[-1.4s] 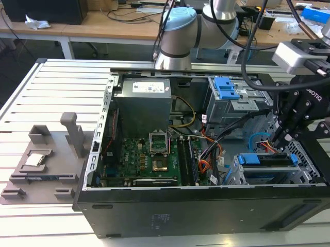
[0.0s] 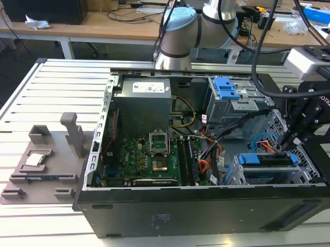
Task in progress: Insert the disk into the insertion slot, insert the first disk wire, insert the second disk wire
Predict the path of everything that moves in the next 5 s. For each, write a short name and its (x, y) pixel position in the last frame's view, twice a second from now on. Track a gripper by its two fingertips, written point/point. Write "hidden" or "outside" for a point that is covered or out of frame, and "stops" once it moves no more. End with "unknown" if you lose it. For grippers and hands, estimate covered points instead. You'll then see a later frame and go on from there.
blue SATA data cable: (261, 139) (258, 141) (255, 142) stops
gripper: (283, 144)/(285, 147) (275, 145)/(277, 147) (270, 146)/(272, 149) (269, 148)/(271, 151) (269, 149)/(270, 152) (268, 148)/(269, 151) (268, 150)/(270, 153) (268, 151)/(270, 154) (268, 153)/(269, 156) stops

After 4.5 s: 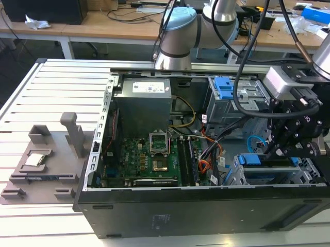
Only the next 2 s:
gripper: (267, 154)/(269, 157) (267, 153)/(269, 158) (277, 139)/(279, 144) (284, 133)/(284, 133) (284, 133)/(284, 133)

